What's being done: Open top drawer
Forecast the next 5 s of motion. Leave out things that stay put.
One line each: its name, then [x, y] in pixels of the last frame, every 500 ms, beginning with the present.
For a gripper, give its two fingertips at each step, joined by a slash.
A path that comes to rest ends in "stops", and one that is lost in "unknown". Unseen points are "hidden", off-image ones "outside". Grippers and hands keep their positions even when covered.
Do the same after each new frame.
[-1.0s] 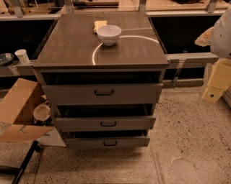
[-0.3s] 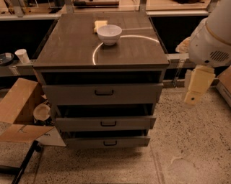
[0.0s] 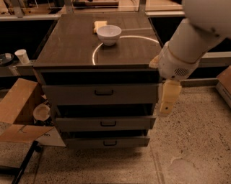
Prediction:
gray drawer with black handle: [102, 88] [102, 88] [102, 88] [102, 88] [102, 88] [102, 88] [102, 88] [102, 88] [102, 91] [102, 95] [102, 95]
robot gripper with yellow fingers: [163, 115]/[150, 66] [154, 129]/[141, 88] [149, 136]/[139, 99] [151, 132]/[140, 95] [152, 121]/[141, 82] [148, 114]/[137, 77] [142, 110]/[132, 78] [135, 108]/[128, 82] [131, 103]/[127, 89] [131, 105]/[128, 95] [131, 103]/[128, 95]

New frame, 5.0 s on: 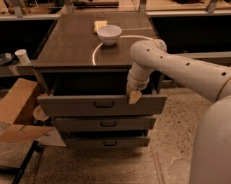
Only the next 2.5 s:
gray drawer with black handle: [102, 95] [102, 95] [102, 95] [102, 96] [102, 102] [101, 107]
robot gripper with yellow fingers: [131, 103]/[128, 95] [132, 105]/[128, 94] [135, 109]/[127, 89] [137, 123]/[125, 93] [136, 129]/[124, 104] [134, 130]/[125, 112]

